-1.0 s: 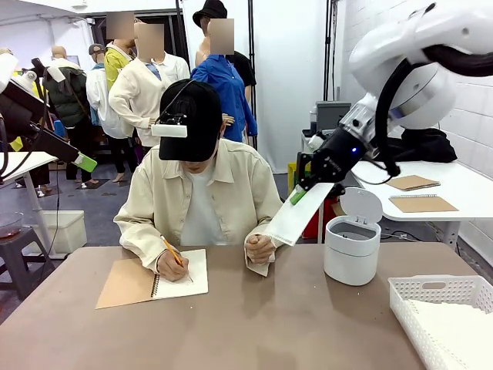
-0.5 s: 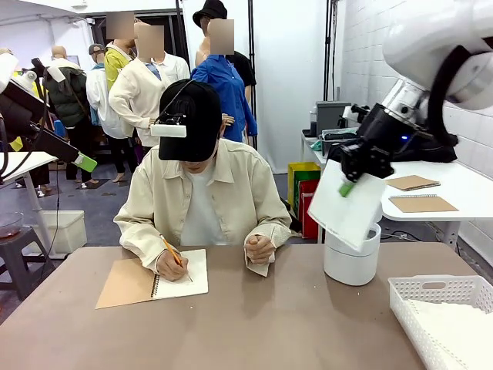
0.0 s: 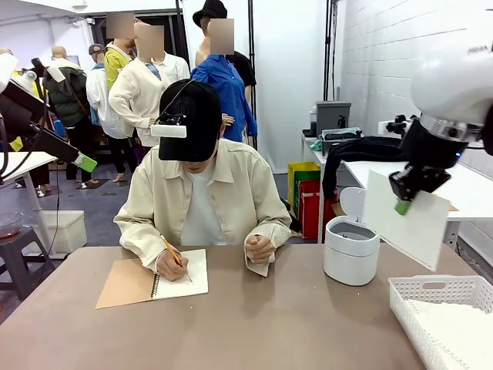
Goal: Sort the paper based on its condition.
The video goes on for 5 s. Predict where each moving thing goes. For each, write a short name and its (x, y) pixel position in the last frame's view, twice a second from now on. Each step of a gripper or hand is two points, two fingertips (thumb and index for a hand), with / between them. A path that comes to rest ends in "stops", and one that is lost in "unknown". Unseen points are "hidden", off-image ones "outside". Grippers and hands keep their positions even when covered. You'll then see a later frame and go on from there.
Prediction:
white paper sheet: (405, 220) (423, 236) (440, 253) (454, 266) (456, 280) (452, 296) (448, 312) (454, 318) (464, 338) stops
robot's right gripper: (403, 214)/(403, 214) (426, 232)/(425, 232) (428, 235)/(428, 235) (457, 259)/(457, 259) (456, 282)/(456, 282) (447, 304)/(446, 304) (447, 305)/(446, 305) (482, 310)/(457, 311) outside/(467, 300) outside/(450, 256) outside/(456, 266)

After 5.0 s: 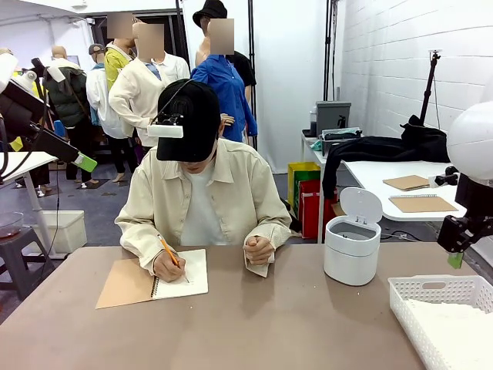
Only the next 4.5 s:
orange pencil: (174, 259) (171, 258) (170, 257) (165, 257) (147, 255) (133, 253) (157, 251) (174, 255) stops
hand on the left: (183, 264)/(183, 273) (182, 264)/(180, 273) (181, 264)/(178, 273) (176, 263)/(174, 272) (161, 260)/(158, 269) (148, 261)/(144, 269) (165, 256)/(167, 264) (181, 259)/(183, 267) stops
hand on the right: (250, 240)/(246, 247) (250, 240)/(246, 247) (250, 240)/(246, 247) (249, 241)/(245, 247) (248, 242)/(244, 248) (239, 249)/(236, 256) (207, 271)/(206, 282) (199, 275)/(200, 291) stops
robot's right gripper: outside/(456, 266) (422, 228)/(387, 235) (357, 192)/(333, 197) (301, 170)/(278, 171) (269, 161)/(246, 164) (268, 162)/(246, 165) (270, 162)/(247, 165) (277, 154)/(254, 158) stops

